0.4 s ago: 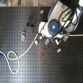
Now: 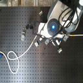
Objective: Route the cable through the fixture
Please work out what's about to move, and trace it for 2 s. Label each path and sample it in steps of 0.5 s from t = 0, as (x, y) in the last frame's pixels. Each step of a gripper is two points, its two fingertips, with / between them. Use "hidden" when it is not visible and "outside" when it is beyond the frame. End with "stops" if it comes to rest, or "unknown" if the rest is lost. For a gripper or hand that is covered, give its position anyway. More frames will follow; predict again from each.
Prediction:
robot's right gripper: (49, 34)/(50, 34) (52, 35)/(53, 34) (49, 33)/(50, 33) (48, 32)/(49, 32) (47, 32)/(47, 32)

